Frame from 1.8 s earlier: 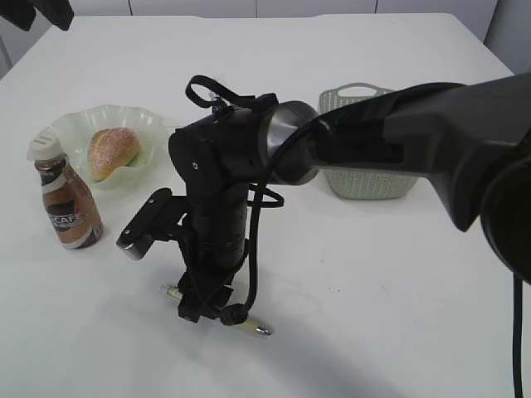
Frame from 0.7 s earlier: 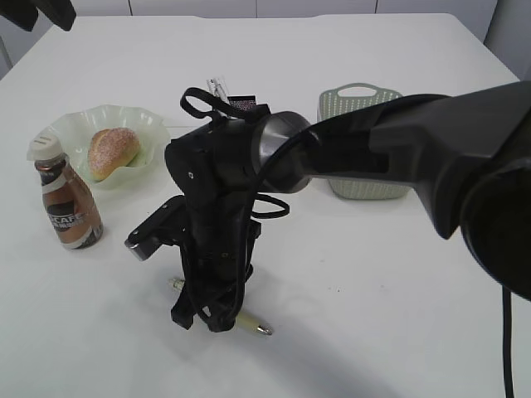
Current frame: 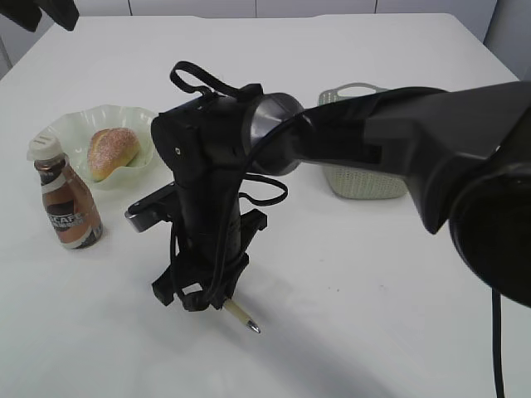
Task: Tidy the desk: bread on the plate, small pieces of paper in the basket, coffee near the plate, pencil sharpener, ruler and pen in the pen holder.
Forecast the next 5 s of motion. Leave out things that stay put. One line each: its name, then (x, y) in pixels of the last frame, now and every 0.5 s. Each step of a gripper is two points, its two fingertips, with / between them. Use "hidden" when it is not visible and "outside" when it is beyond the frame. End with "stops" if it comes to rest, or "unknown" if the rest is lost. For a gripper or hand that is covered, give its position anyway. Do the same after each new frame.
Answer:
cream-colored pen: (217, 296) (215, 242) (210, 173) (255, 85) (260, 64) (250, 61) (241, 59) (235, 79) (230, 106) (227, 126) (227, 127)
robot's right gripper: (221, 297)/(226, 293) (213, 248)/(218, 244) (225, 201)/(231, 197) (263, 111)/(269, 108) (248, 43)/(254, 40) (241, 45)/(246, 43) (242, 65)/(247, 63) (237, 72)/(242, 70) (235, 72)/(242, 70) (228, 80)/(249, 72) (236, 55)/(259, 49)

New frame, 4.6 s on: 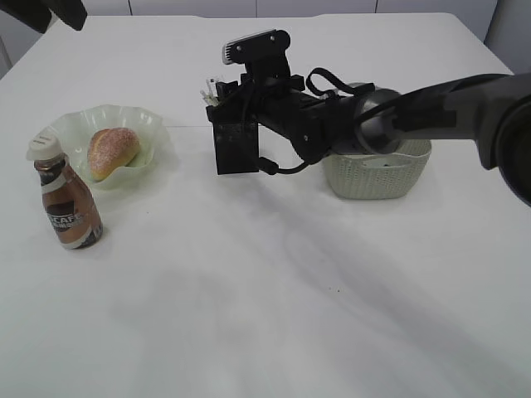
robot's left gripper: (47, 22)/(77, 19) (33, 20)/(80, 17) (35, 20)/(83, 16) outside outside stops
robot's right gripper: (229, 87)/(250, 80) (240, 34)/(267, 28) outside outside outside stops

